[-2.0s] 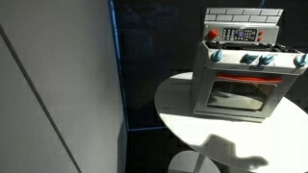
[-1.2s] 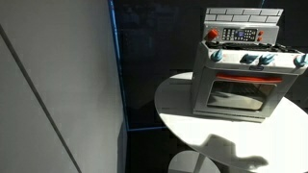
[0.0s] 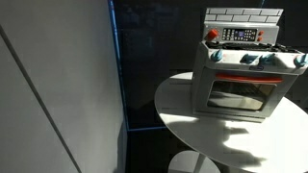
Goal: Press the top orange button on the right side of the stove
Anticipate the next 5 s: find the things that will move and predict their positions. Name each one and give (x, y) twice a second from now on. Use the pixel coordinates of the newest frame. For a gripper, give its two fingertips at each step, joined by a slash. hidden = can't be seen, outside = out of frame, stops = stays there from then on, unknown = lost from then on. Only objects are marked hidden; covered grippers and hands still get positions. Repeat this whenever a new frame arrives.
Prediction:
black robot gripper: outside (299, 35)/(306, 37) (291, 32)/(306, 34) (290, 31)/(306, 33) (288, 31)/(306, 33) (283, 30)/(306, 32) (276, 31)/(302, 33) (270, 33)/(296, 34) (267, 33)/(293, 34) (266, 33)/(291, 35) (265, 34)/(290, 36)

